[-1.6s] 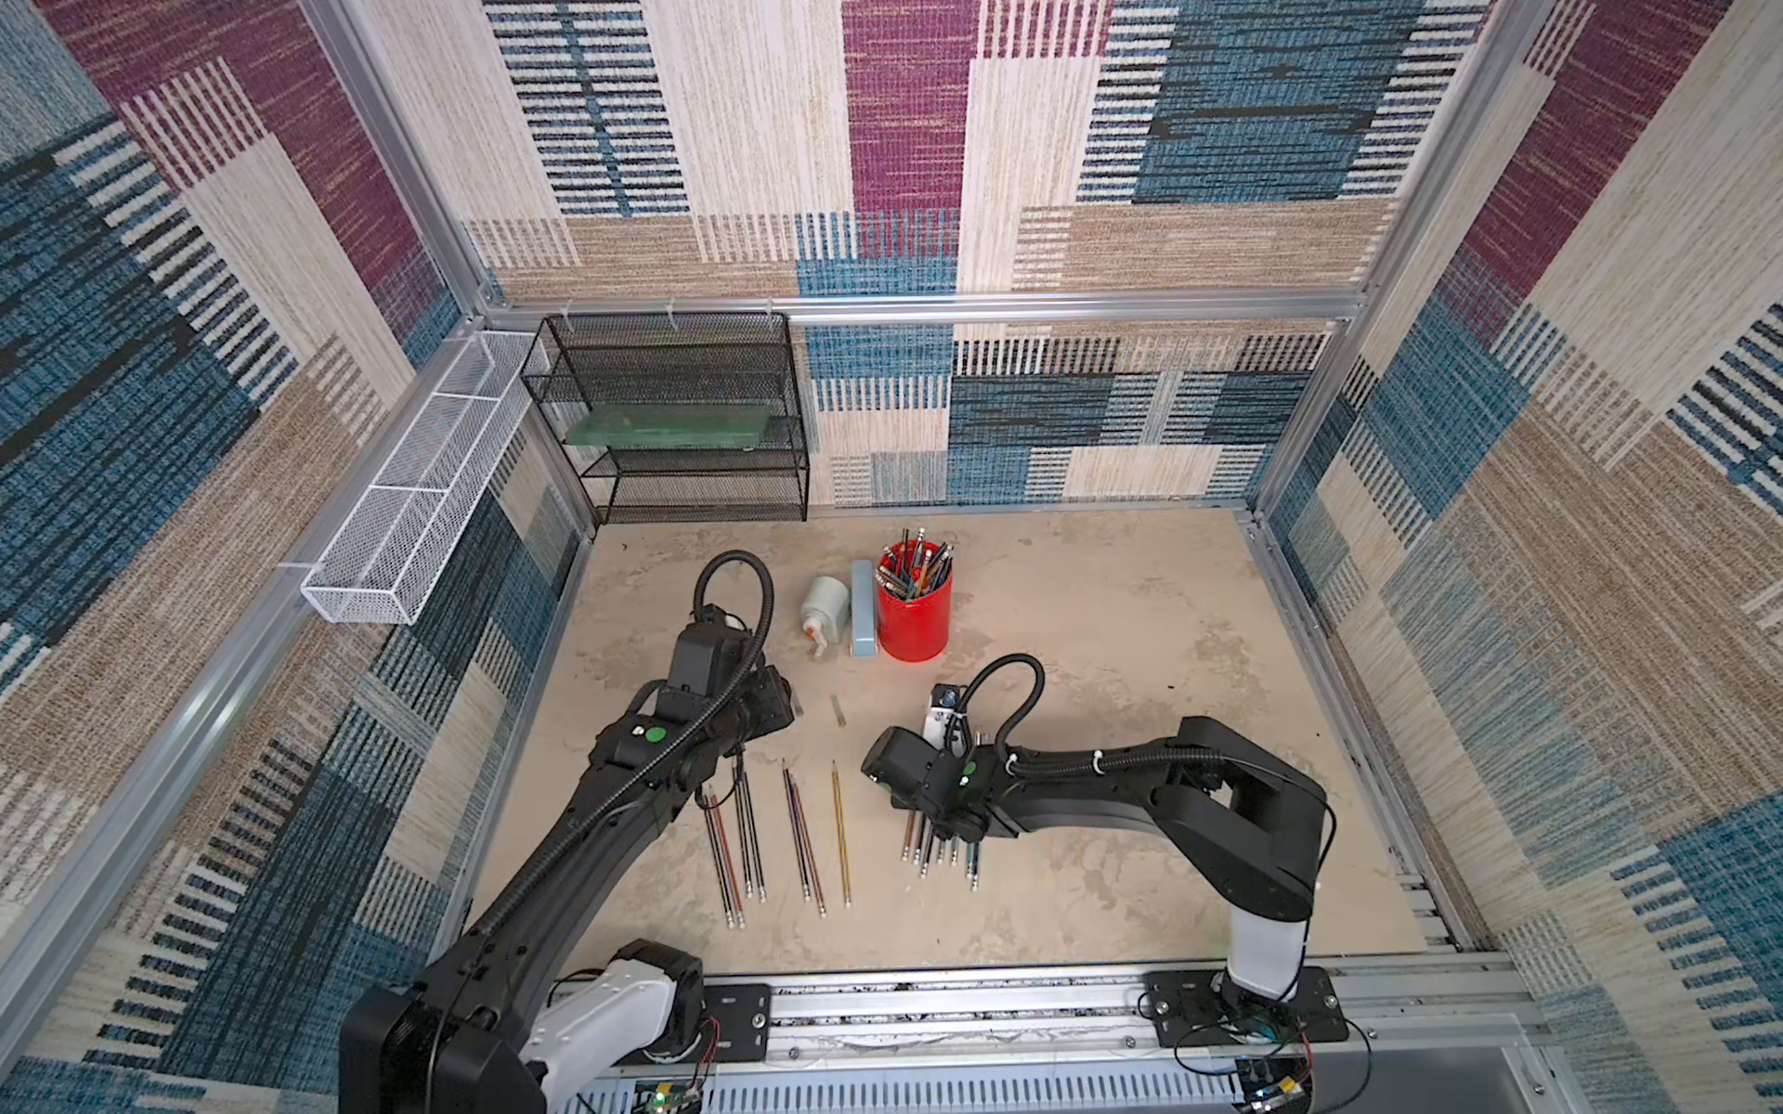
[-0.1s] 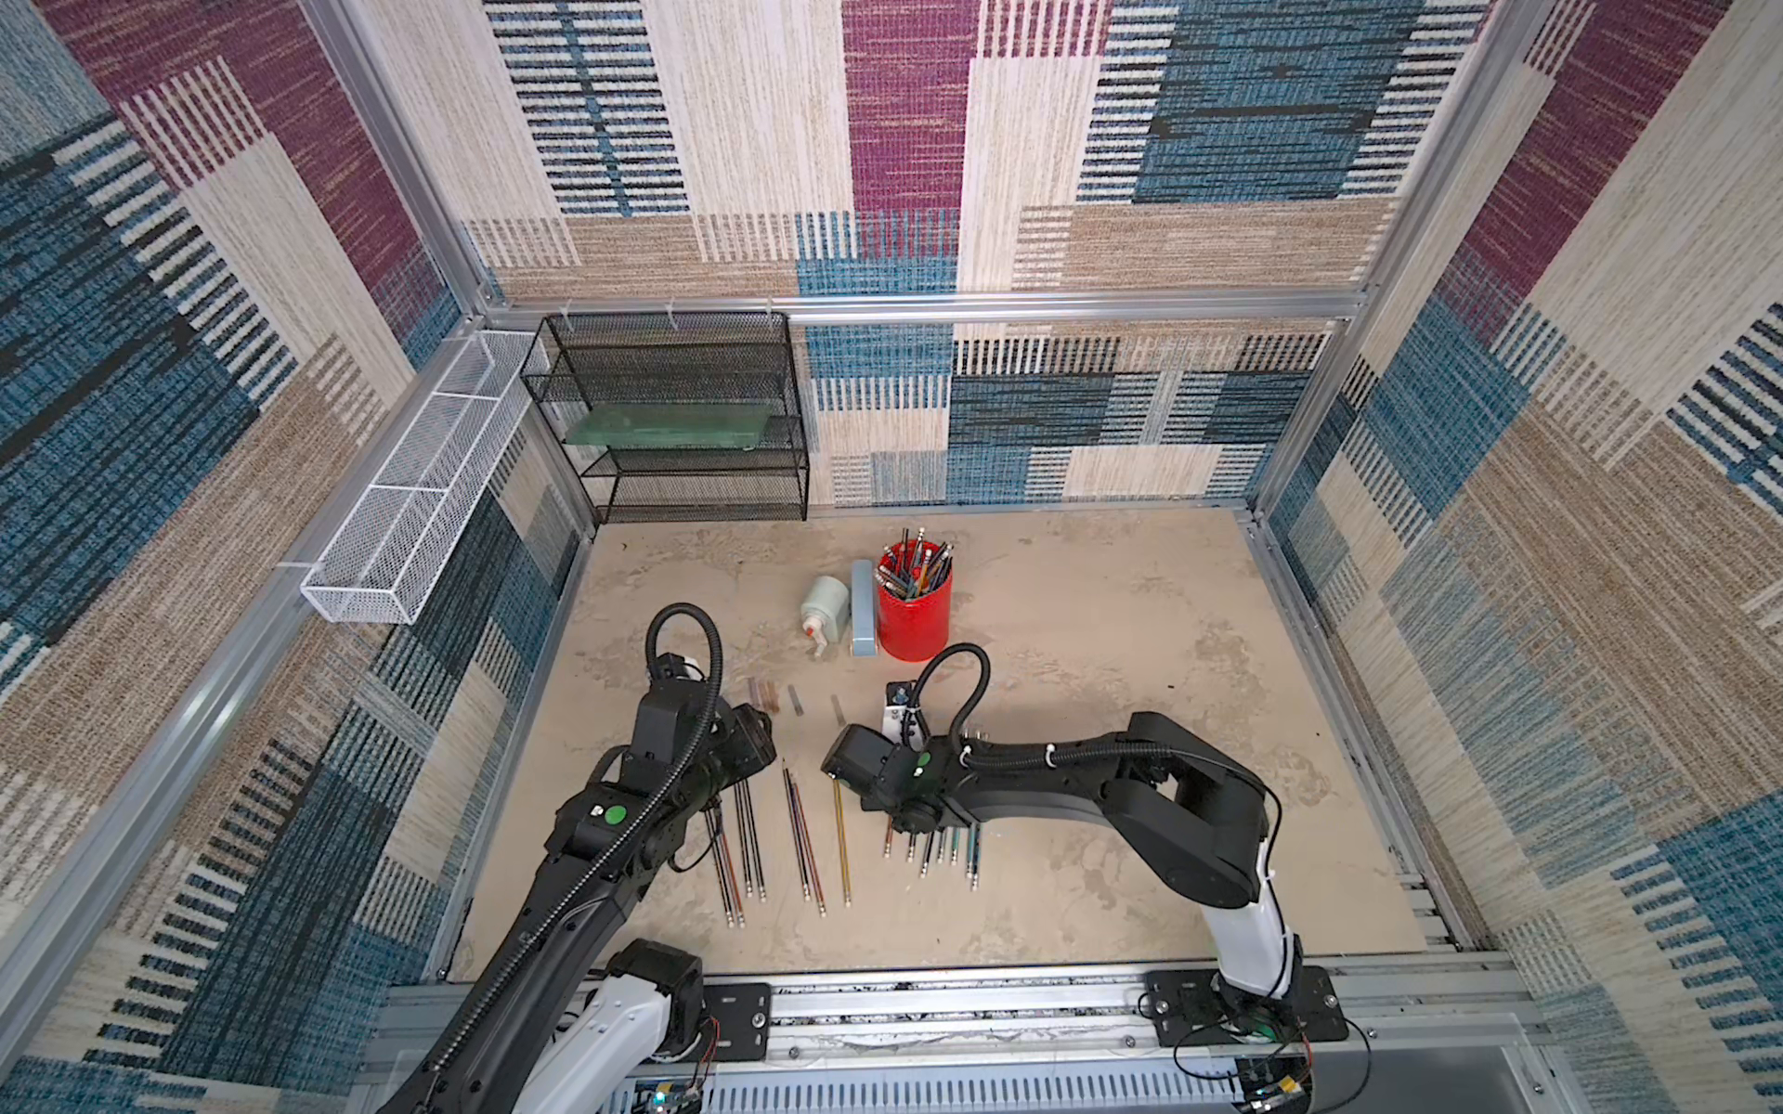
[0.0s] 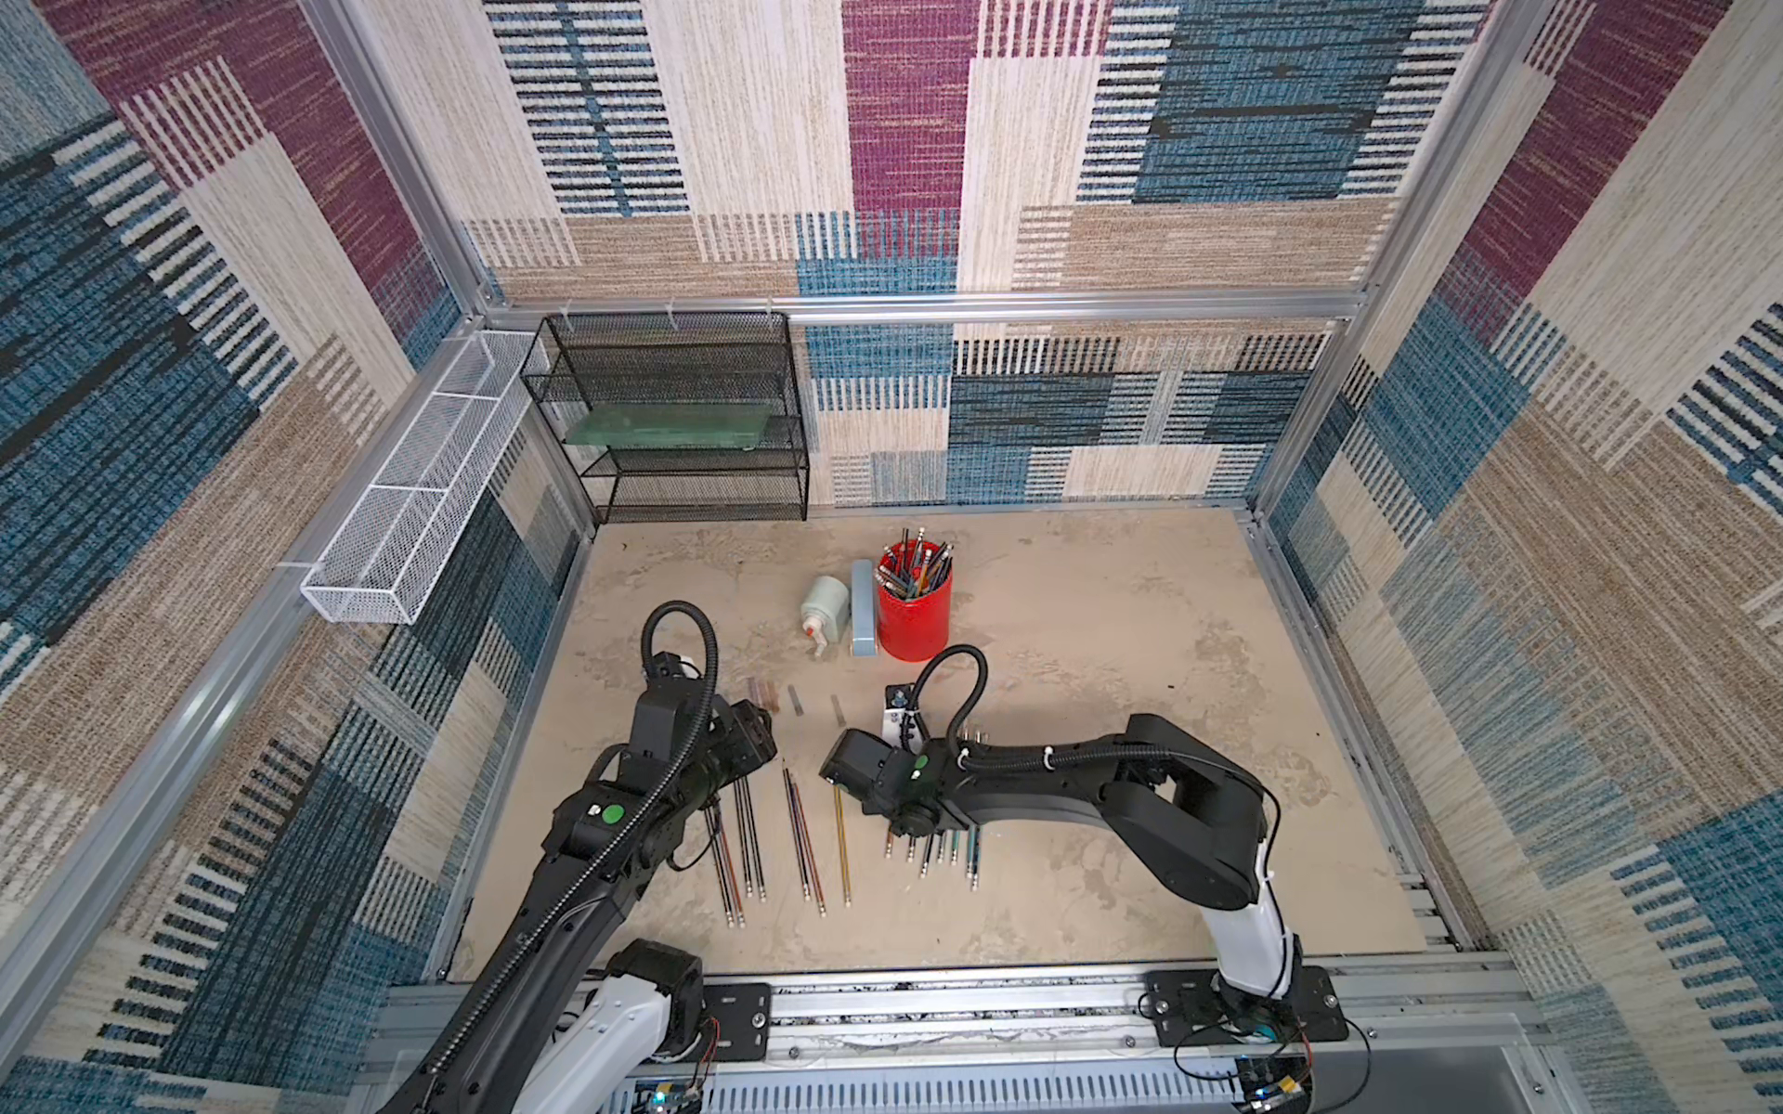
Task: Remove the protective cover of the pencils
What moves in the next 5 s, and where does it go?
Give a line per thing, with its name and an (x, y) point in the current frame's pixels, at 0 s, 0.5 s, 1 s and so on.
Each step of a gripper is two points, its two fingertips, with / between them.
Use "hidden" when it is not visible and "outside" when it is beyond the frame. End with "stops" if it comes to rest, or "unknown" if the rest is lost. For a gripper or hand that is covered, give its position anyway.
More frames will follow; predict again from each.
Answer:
red pencil: (897, 791) (898, 791) (900, 791) (902, 793) (893, 796) (884, 798) (875, 801) (870, 804) (868, 805) (868, 811) (874, 831)
robot's left gripper: (722, 740)/(766, 716) (707, 750)/(761, 714) (723, 743)/(773, 708) (766, 742)/(805, 715) (803, 732)/(830, 710) (830, 726)/(857, 705) (839, 728)/(859, 713) (845, 723)/(855, 715) (846, 723)/(855, 717) (846, 725)/(850, 722) (837, 726)/(841, 723)
robot's right gripper: (890, 768)/(907, 767) (894, 767)/(905, 766) (896, 766)/(901, 766) (898, 770)/(902, 769) (888, 769)/(893, 769) (872, 763)/(876, 762) (864, 765)/(868, 764) (859, 771)/(864, 770) (855, 770)/(859, 769) (855, 775)/(859, 774) (857, 803)/(861, 801)

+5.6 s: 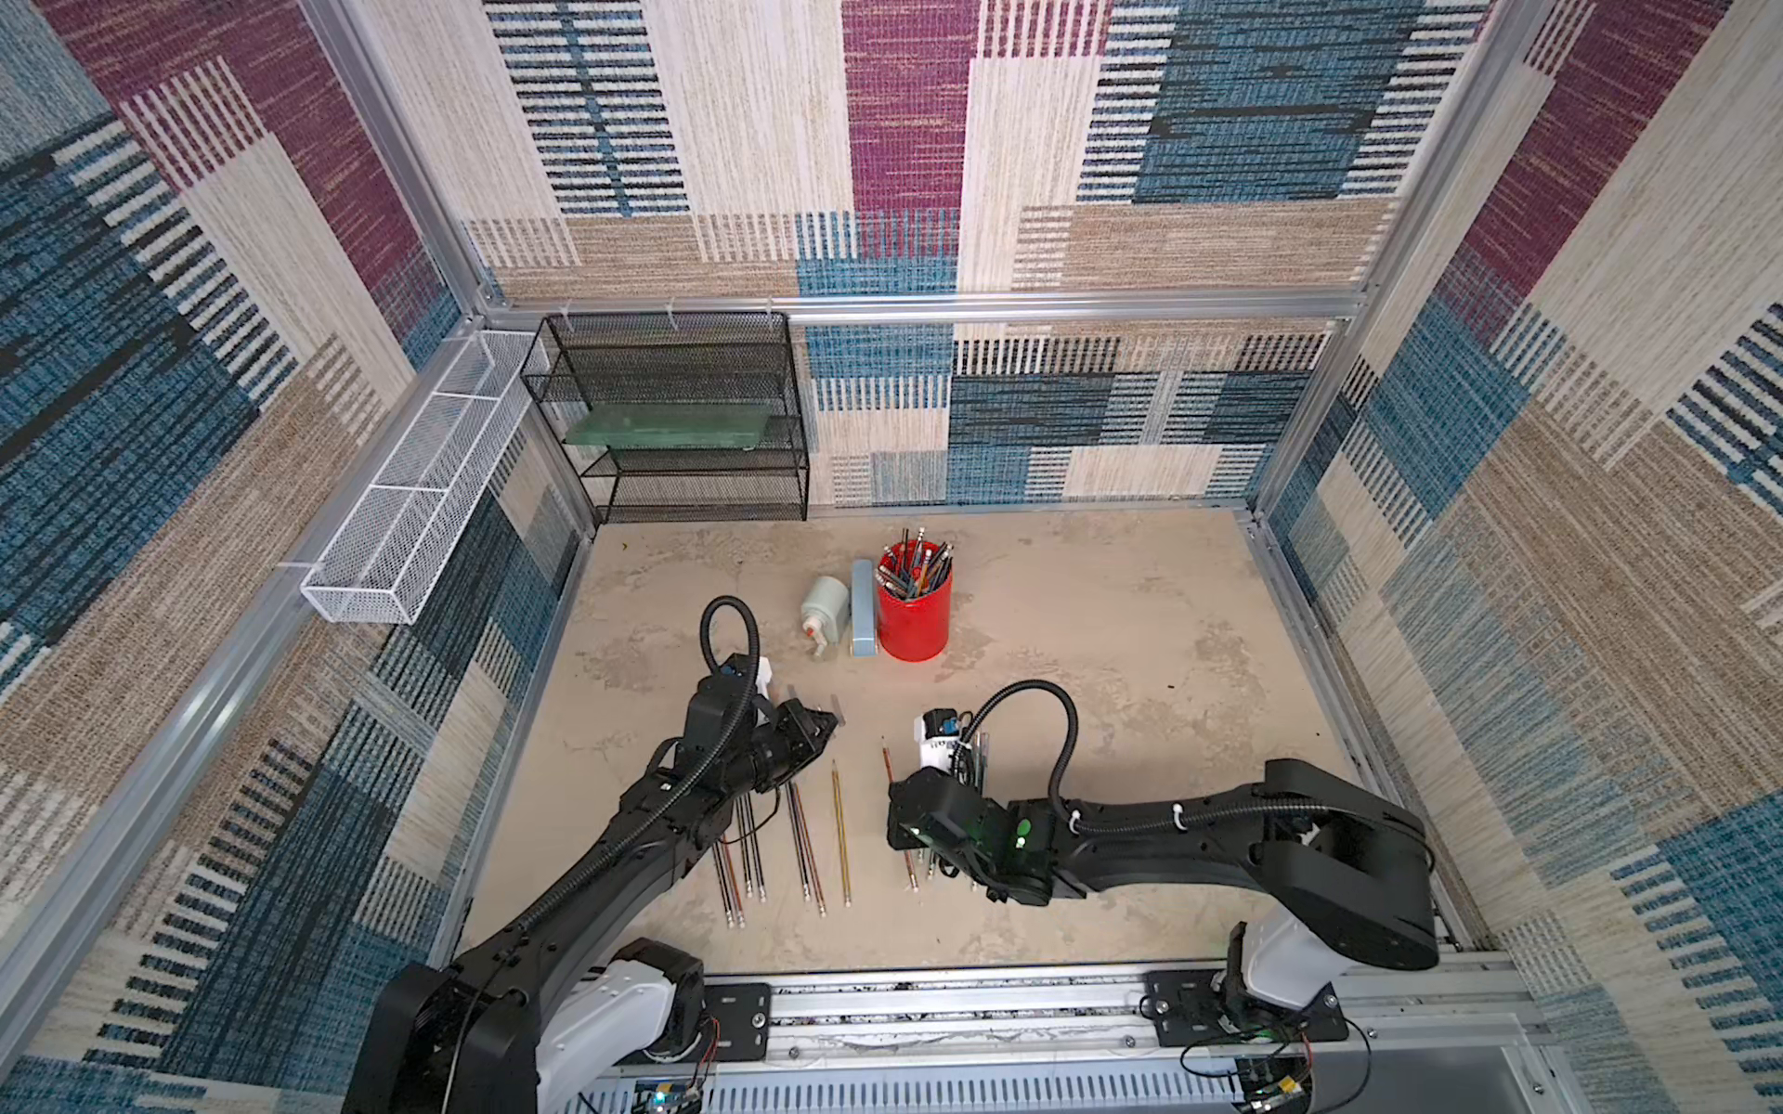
red pencil: (900, 819) (882, 825) (865, 830) stops
robot's left gripper: (830, 723)/(834, 719) (826, 724)/(830, 721) (826, 724)/(830, 721) (825, 723)/(830, 720) (832, 721)/(837, 718) (865, 709)/(871, 706) (860, 710)/(865, 708) (853, 711)/(859, 708) (844, 715)/(849, 713) stops
robot's right gripper: (892, 788)/(896, 788) (867, 799)/(871, 799) (852, 807)/(856, 807) (842, 809)/(854, 809) (858, 793)/(876, 792) (917, 776)/(938, 777) stops

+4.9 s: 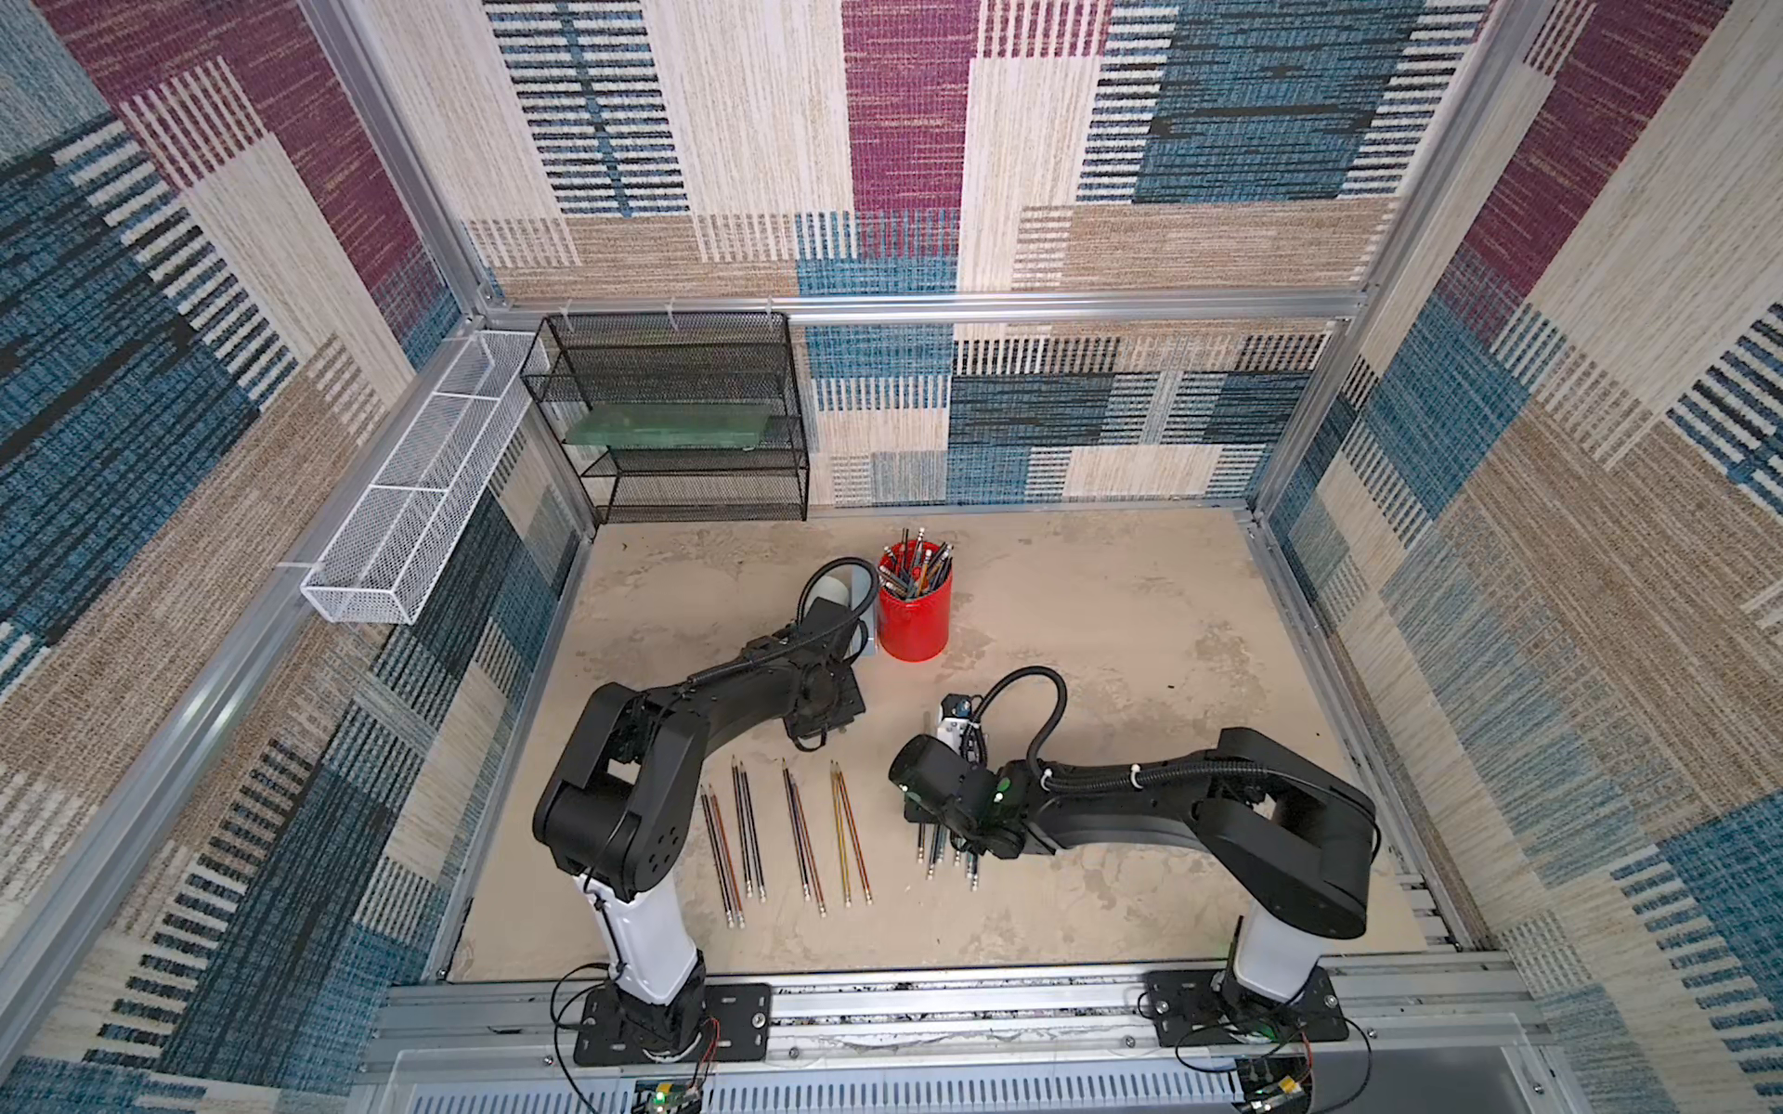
clear greyish pencil cap: (925, 727) (925, 727) (925, 727) hidden hidden hidden hidden hidden hidden hidden (894, 746)
robot's right gripper: (915, 778)/(937, 780) (918, 780)/(940, 781) (914, 776)/(936, 777) (908, 773)/(928, 773) (901, 769)/(918, 769) stops

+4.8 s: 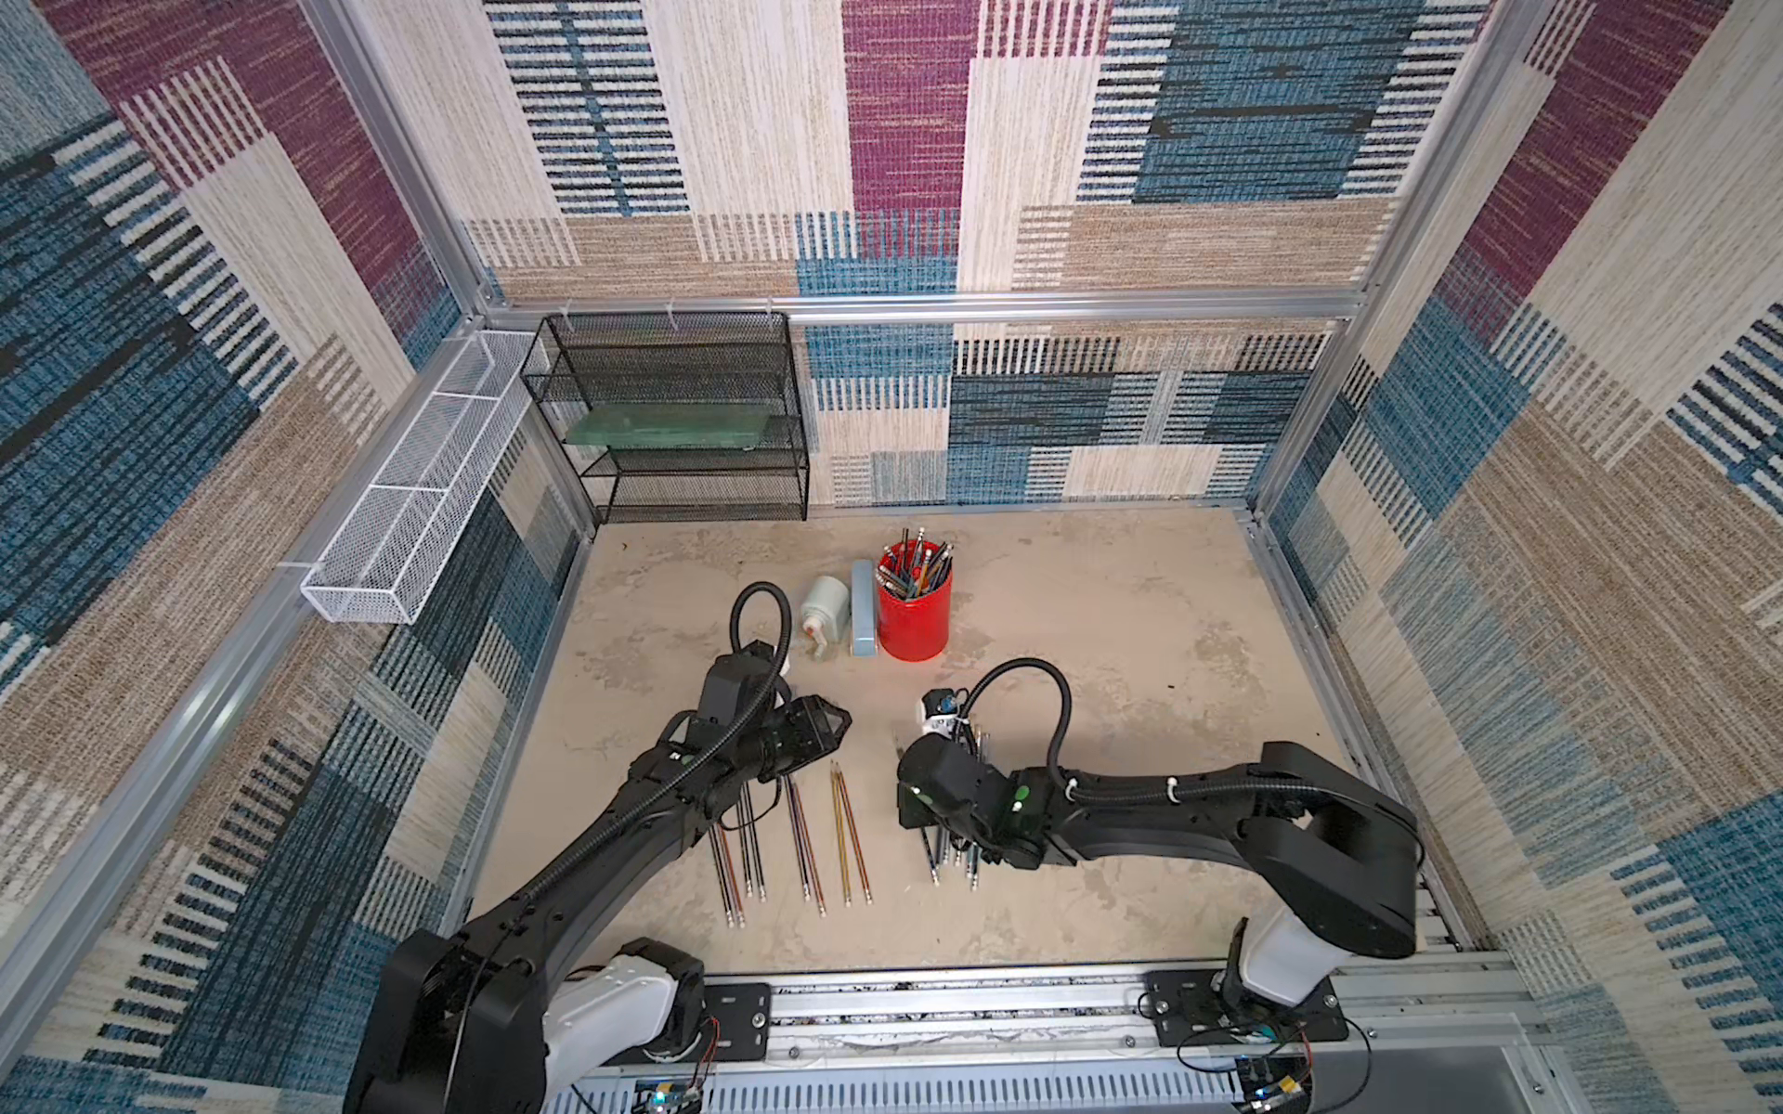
clear greyish pencil cap: (900, 746) (893, 743) (886, 736) (884, 734) (886, 737) (880, 729) (875, 717) hidden hidden hidden hidden
robot's left gripper: (824, 731)/(849, 718) (863, 728)/(890, 717) (878, 720)/(897, 712) (883, 716)/(889, 714) (884, 723)/(888, 721) (876, 719)/(881, 717) stops

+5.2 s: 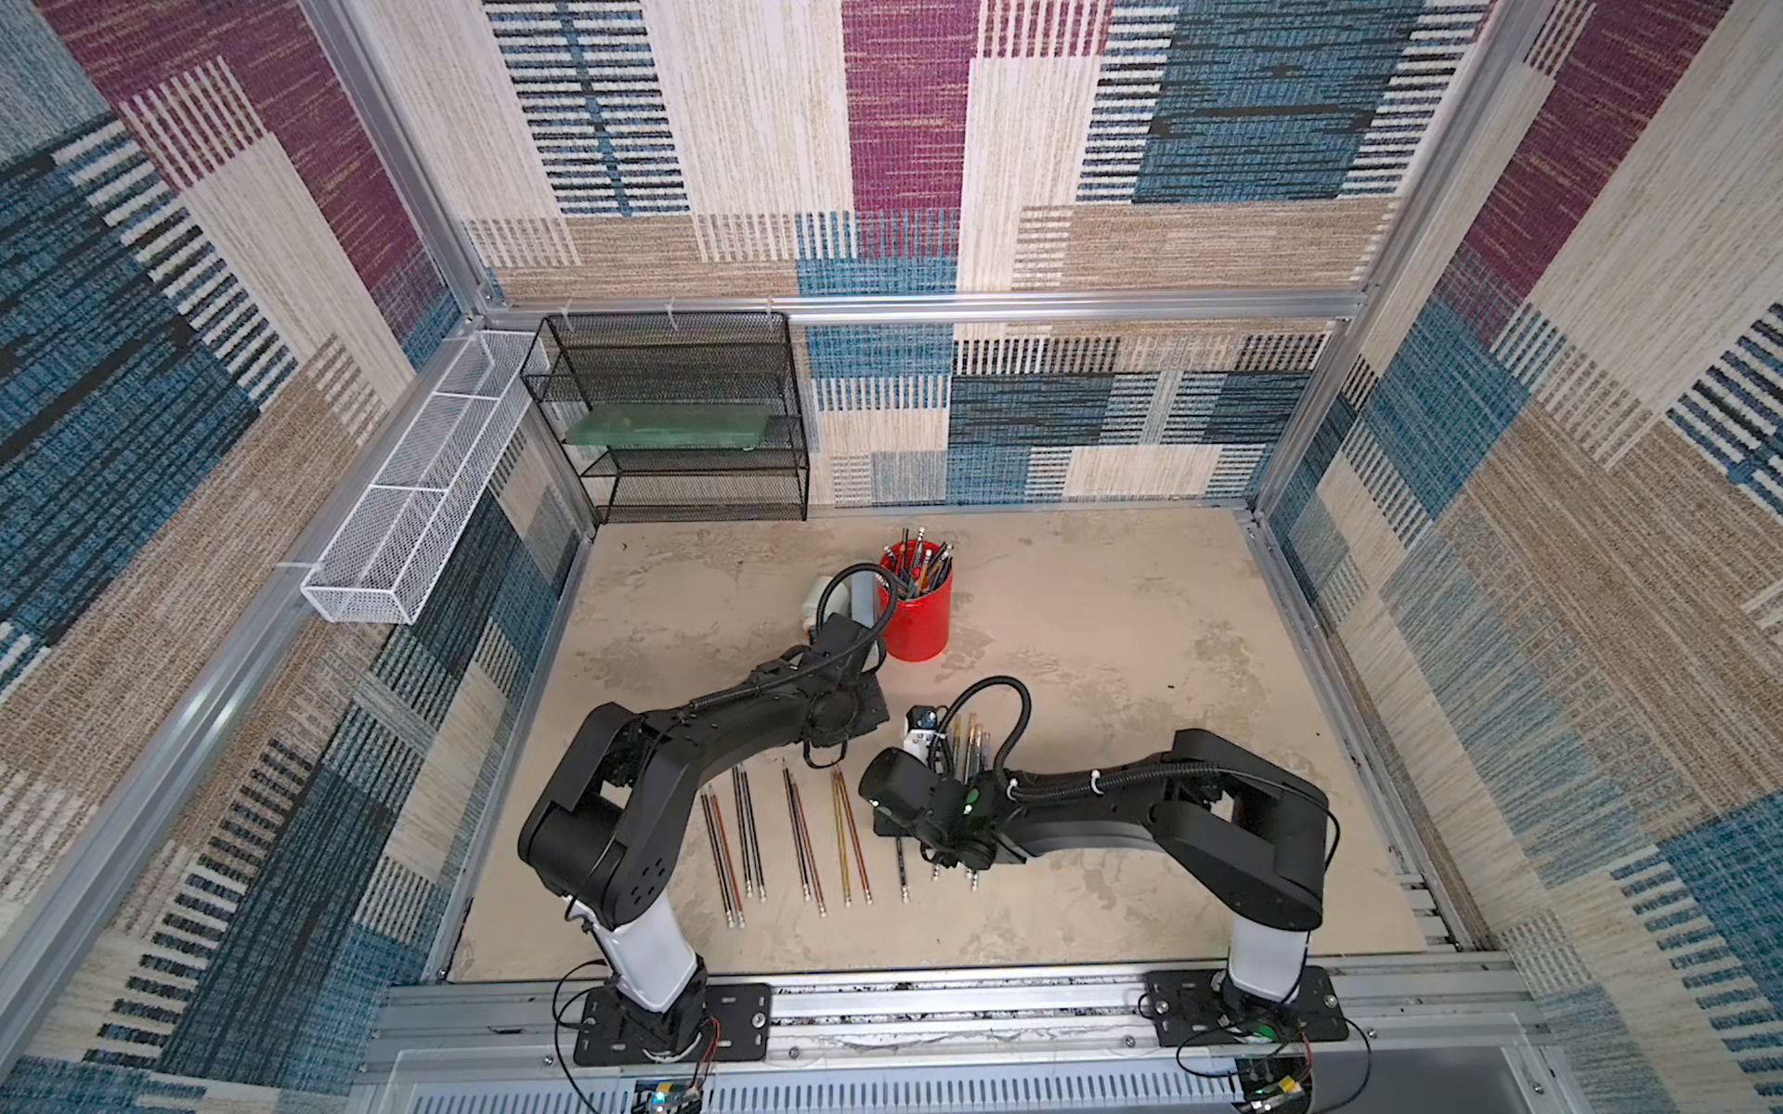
robot's left gripper: (865, 718)/(870, 715) (863, 724)/(868, 722) (865, 723)/(870, 721) (864, 725)/(869, 723) (864, 725)/(871, 722) (863, 724)/(872, 721) (862, 724)/(875, 720) (863, 723)/(876, 718) (857, 723)/(872, 718) (823, 730)/(846, 720) (773, 753)/(826, 723)
robot's right gripper: (889, 792)/(896, 792) (875, 798)/(880, 798) (879, 793)/(891, 794) (874, 777)/(893, 777) (920, 771)/(940, 773) (929, 771)/(948, 773) (930, 772)/(950, 774) (929, 775)/(949, 777) (918, 767)/(935, 768) stops

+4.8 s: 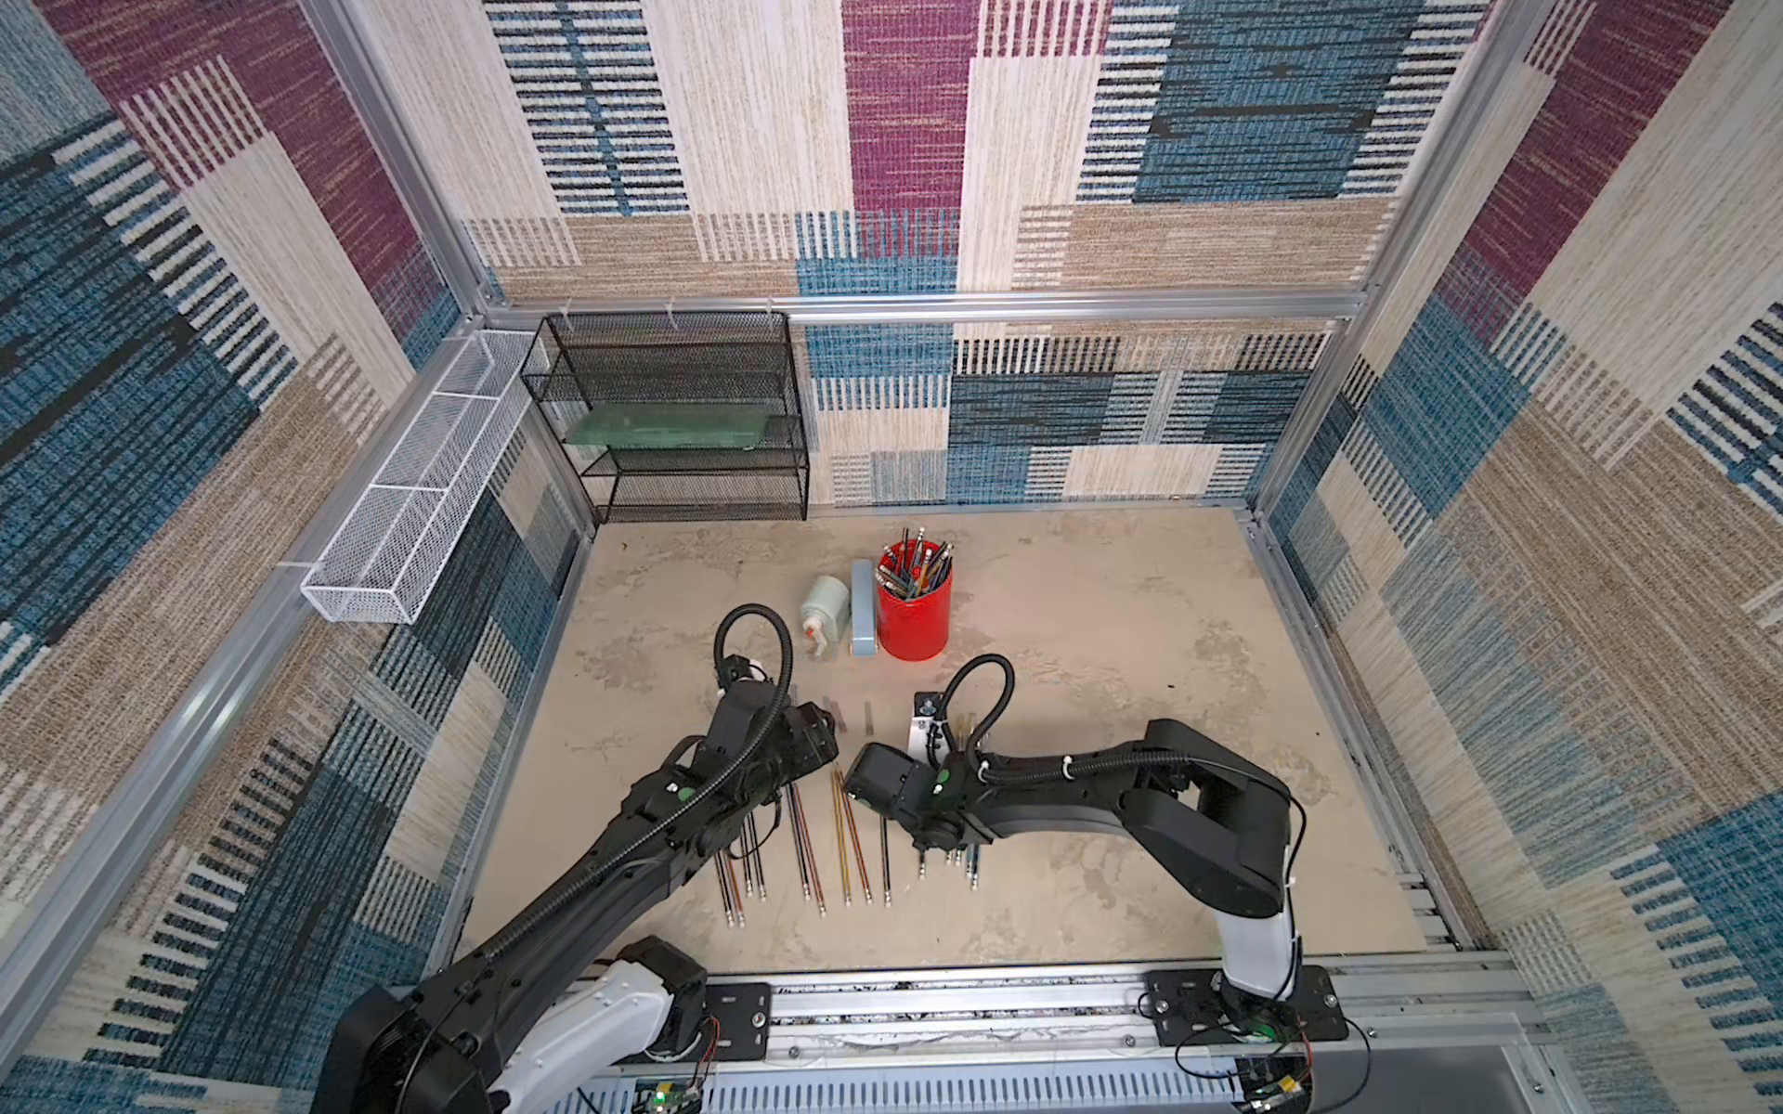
robot's left gripper: (786, 742)/(831, 720) (785, 748)/(830, 723) (818, 739)/(854, 721) (862, 734)/(893, 718) (885, 722)/(906, 710) (893, 717)/(903, 711) (887, 718)/(899, 711) (889, 720)/(895, 717) stops
robot's right gripper: (920, 774)/(928, 774) (920, 776)/(926, 776) (924, 776)/(930, 775) (915, 763)/(920, 763) (909, 757)/(913, 757) (896, 750)/(900, 750) (890, 752)/(894, 751) (888, 752)/(892, 751) (882, 755)/(896, 752) (884, 759)/(887, 758) (889, 778)/(893, 777)

